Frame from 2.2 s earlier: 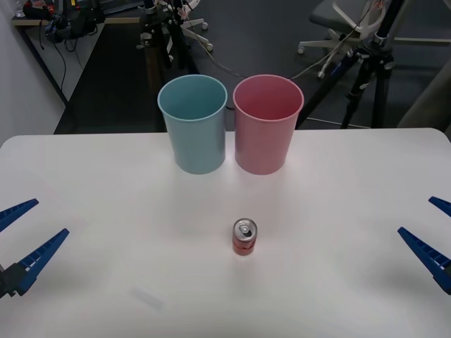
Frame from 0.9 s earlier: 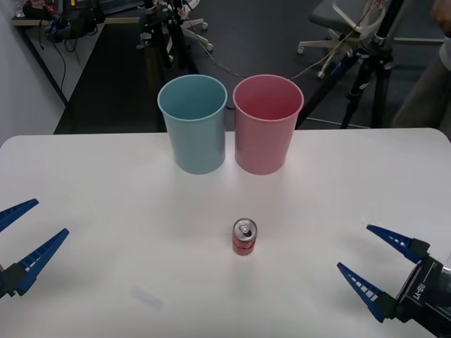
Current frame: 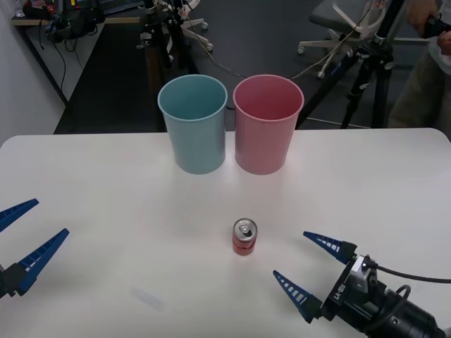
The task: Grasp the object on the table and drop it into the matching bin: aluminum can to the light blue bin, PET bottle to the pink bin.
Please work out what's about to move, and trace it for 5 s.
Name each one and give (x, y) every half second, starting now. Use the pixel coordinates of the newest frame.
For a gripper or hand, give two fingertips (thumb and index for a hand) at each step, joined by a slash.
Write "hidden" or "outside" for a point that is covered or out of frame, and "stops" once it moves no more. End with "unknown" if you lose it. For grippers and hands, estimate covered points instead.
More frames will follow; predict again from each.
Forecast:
red aluminum can: (245, 237) (245, 237) (245, 237) (245, 237) (245, 237) (245, 237) (245, 237) (245, 236) (246, 234) (258, 211) (265, 181)
human hand on the left: (433, 15)/(423, 33) (429, 15)/(415, 33) (424, 14)/(411, 32) (418, 11)/(405, 29) (416, 10)/(402, 28) (414, 10)/(400, 28) (413, 10)/(398, 27) (414, 9)/(399, 27) (417, 7)/(402, 23) (423, 1)/(413, 9) outside
human hand on the right: (449, 34)/(444, 46) (447, 29)/(440, 45) (445, 27)/(438, 44) (439, 25)/(435, 42) (436, 25)/(433, 42) (434, 24)/(430, 41) (432, 23)/(429, 40) (433, 23)/(430, 40) (436, 21)/(432, 38) (446, 13)/(440, 30) (449, 3)/(444, 16)
robot's right gripper: (278, 272)/(305, 237) (261, 264)/(290, 230) (249, 265)/(279, 231) (239, 257)/(268, 225) (226, 246)/(256, 217) (220, 244)/(250, 215) (223, 241)/(247, 218) (234, 230)/(236, 227) (235, 228)/(238, 226) (246, 204)/(248, 202) (254, 173)/(257, 170)

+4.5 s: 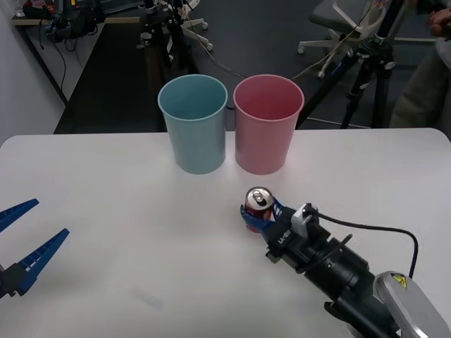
red aluminum can: (259, 209) (266, 179) (251, 135) (235, 91) (216, 61) (203, 51) (192, 51) (189, 62) hidden hidden hidden
human hand on the right: (447, 12)/(440, 30) (449, 2)/(444, 15) outside outside outside outside outside outside outside outside outside
robot's right gripper: (246, 202)/(249, 200) (254, 171)/(257, 168) (249, 131)/(252, 129) (224, 78)/(228, 76) (206, 52)/(210, 50) (194, 39)/(198, 38) (183, 44)/(186, 43) (177, 46)/(189, 43) (161, 51)/(205, 38) (163, 49)/(207, 37) (178, 64)/(226, 48)

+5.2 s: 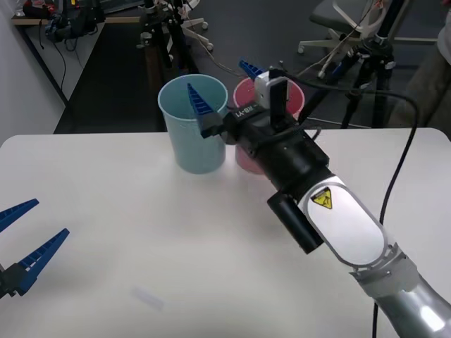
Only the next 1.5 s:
robot's right gripper: (192, 86)/(239, 66) (251, 135)/(290, 106) (328, 186)/(357, 151) (379, 221)/(400, 183)

